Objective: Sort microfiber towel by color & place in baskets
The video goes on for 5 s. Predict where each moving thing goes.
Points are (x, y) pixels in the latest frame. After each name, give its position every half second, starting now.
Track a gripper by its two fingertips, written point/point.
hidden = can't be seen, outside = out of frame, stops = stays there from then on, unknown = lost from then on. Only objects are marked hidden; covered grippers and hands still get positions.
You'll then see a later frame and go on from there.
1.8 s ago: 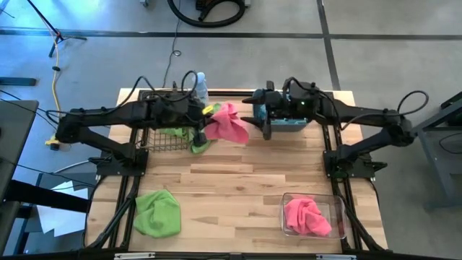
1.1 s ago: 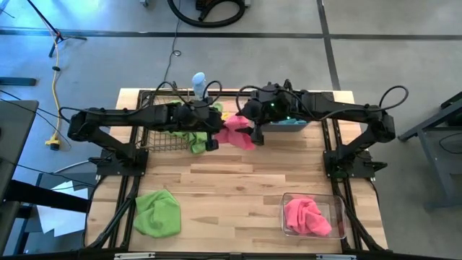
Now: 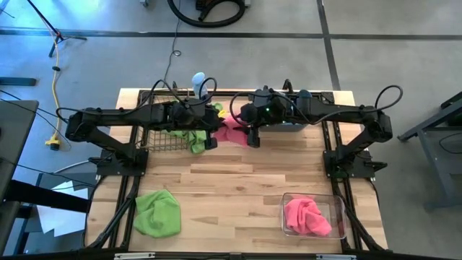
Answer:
pink microfiber towel: (233, 131) (233, 131) (233, 131) (234, 130) (242, 127) (260, 123) (277, 138) (300, 170) (316, 195) (322, 211) (325, 221)
robot's left gripper: (229, 122)/(229, 122) (229, 122)/(229, 124) (228, 119)/(229, 125) (218, 116)/(220, 130) (212, 121)/(214, 135) (198, 110)/(204, 123) (197, 106)/(204, 118) (197, 101)/(204, 113) stops
robot's right gripper: (234, 129)/(235, 120) (234, 128)/(234, 127) (234, 128)/(234, 128) (234, 127)/(234, 127) (240, 122)/(240, 122) (264, 117)/(264, 117) (277, 125)/(277, 125) (302, 166)/(302, 166) (322, 188)/(322, 188) (327, 198)/(327, 198) (324, 209)/(324, 209)

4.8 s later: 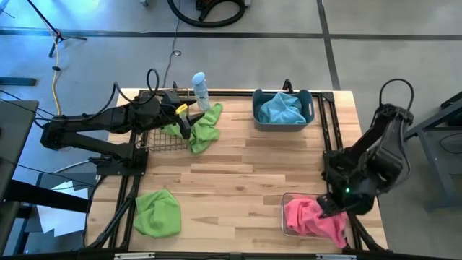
pink microfiber towel: (326, 222) (323, 219) (320, 215) (310, 218) (306, 220) (307, 217) stops
robot's right gripper: (328, 209)/(328, 209) (331, 211)/(331, 211) (323, 204)/(323, 204) (318, 211)/(318, 211) (311, 213)/(311, 213) (313, 200)/(313, 200) (305, 208)/(305, 208) (306, 209)/(306, 209) (306, 211)/(310, 211) (303, 218)/(313, 216) (306, 217)/(316, 215)

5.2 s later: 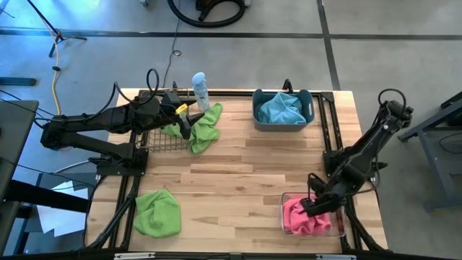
robot's left gripper: (197, 101)/(204, 113) (197, 101)/(204, 113) (196, 103)/(203, 115) (196, 104)/(204, 115) (204, 102)/(208, 112) (207, 114)/(208, 125) (197, 152)/(199, 162) (163, 188)/(171, 200) (149, 207)/(158, 219) (149, 209)/(160, 218) (147, 206)/(157, 215)
robot's right gripper: (309, 217)/(318, 215) (294, 204)/(297, 203) (258, 168)/(260, 163) (250, 129)/(250, 122) (249, 116)/(249, 105) (252, 116)/(252, 105) (252, 115)/(253, 104) (252, 113)/(254, 103) (253, 116)/(255, 106) stops

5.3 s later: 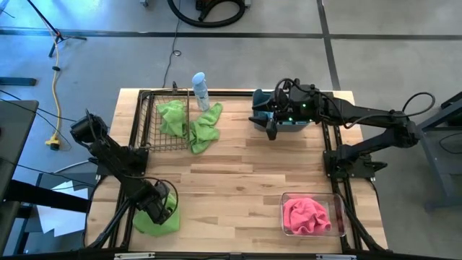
green microfiber towel: (157, 214) (157, 214) (178, 213) (191, 199) (201, 182) (214, 152) (226, 136) (227, 126) (219, 120) (185, 99) (176, 101)
robot's left gripper: (148, 205)/(157, 215) (150, 207)/(157, 214) (175, 210)/(175, 210) (193, 214)/(193, 214) (194, 187)/(194, 187) (209, 155)/(209, 155) (223, 134)/(223, 134) (224, 128)/(224, 128) (219, 117)/(219, 117) (184, 94)/(184, 94) (156, 91)/(156, 91)
robot's right gripper: (249, 119)/(252, 109) (249, 119)/(252, 109) (249, 119)/(252, 109) (249, 119)/(252, 110) (250, 120)/(253, 110) (249, 120)/(251, 111) (259, 115)/(259, 105) (262, 122)/(261, 111) stops

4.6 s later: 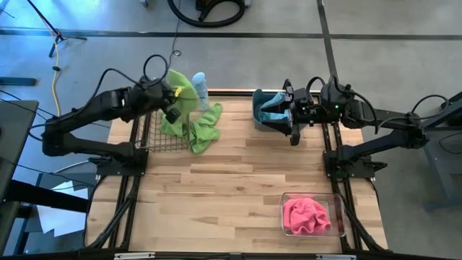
green microfiber towel: (178, 95) (175, 103) (172, 110) (168, 118) (169, 119) stops
robot's left gripper: (175, 93)/(175, 93) (155, 92)/(155, 92) (163, 109)/(163, 109) (168, 122)/(168, 122) (167, 124)/(170, 126) (167, 121)/(175, 125) (166, 116)/(174, 121) (161, 106)/(170, 112) (161, 78)/(171, 82) (165, 59)/(173, 64) (202, 79)/(205, 88)

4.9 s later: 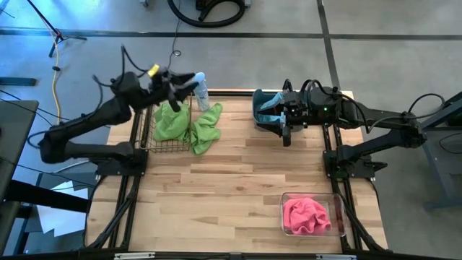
robot's left gripper: (195, 74)/(198, 82) (222, 101)/(222, 112) (218, 101)/(218, 113) (230, 94)/(232, 99) (236, 89)/(240, 101) (222, 102)/(227, 113) (212, 116)/(217, 126) (205, 117)/(209, 127) stops
robot's right gripper: (257, 124)/(258, 113) (257, 124)/(258, 113) (263, 121)/(263, 109) (267, 119)/(267, 108) (271, 119)/(271, 108) (272, 120)/(272, 108) (272, 121)/(272, 111) stops

